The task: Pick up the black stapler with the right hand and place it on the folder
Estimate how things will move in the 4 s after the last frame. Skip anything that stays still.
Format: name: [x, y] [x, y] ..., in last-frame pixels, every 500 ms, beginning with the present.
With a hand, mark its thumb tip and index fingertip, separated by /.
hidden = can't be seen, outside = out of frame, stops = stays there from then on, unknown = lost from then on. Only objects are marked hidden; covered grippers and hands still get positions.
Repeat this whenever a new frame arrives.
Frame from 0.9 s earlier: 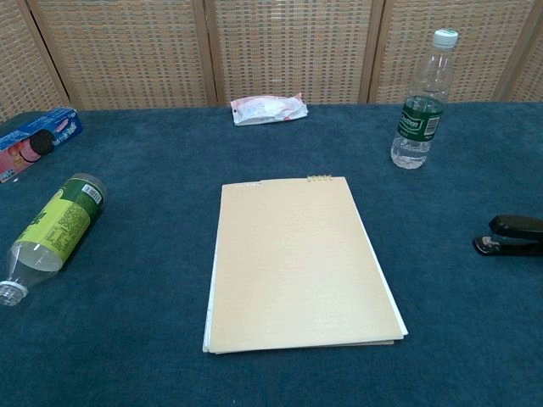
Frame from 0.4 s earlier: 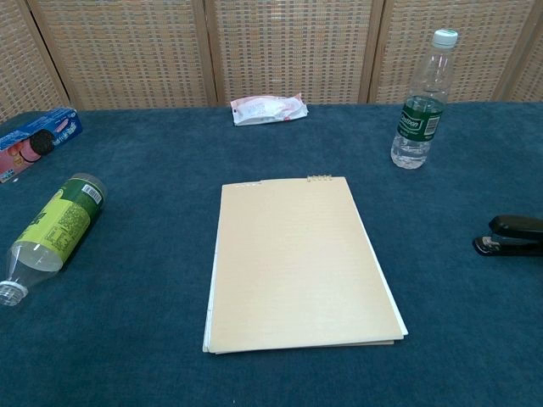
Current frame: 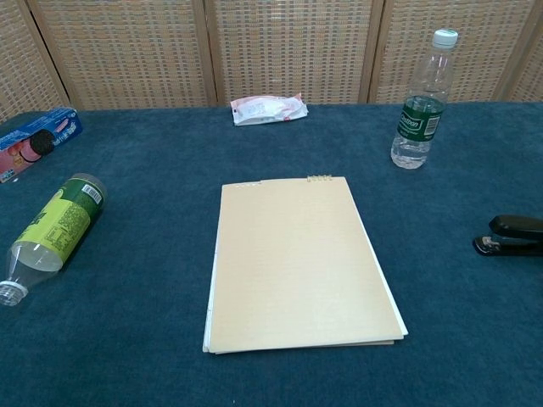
black stapler: [519, 236] [519, 236] [519, 236] [519, 236] [511, 221] [429, 204] [343, 212] [300, 234] [313, 259]
right robot hand: outside [541, 203]/[537, 134] [538, 261]/[504, 200] [530, 264]/[508, 220] [528, 231]/[508, 208] [447, 216]/[424, 187] [354, 224]/[336, 197] [305, 234]/[279, 200] [314, 242]/[271, 194]

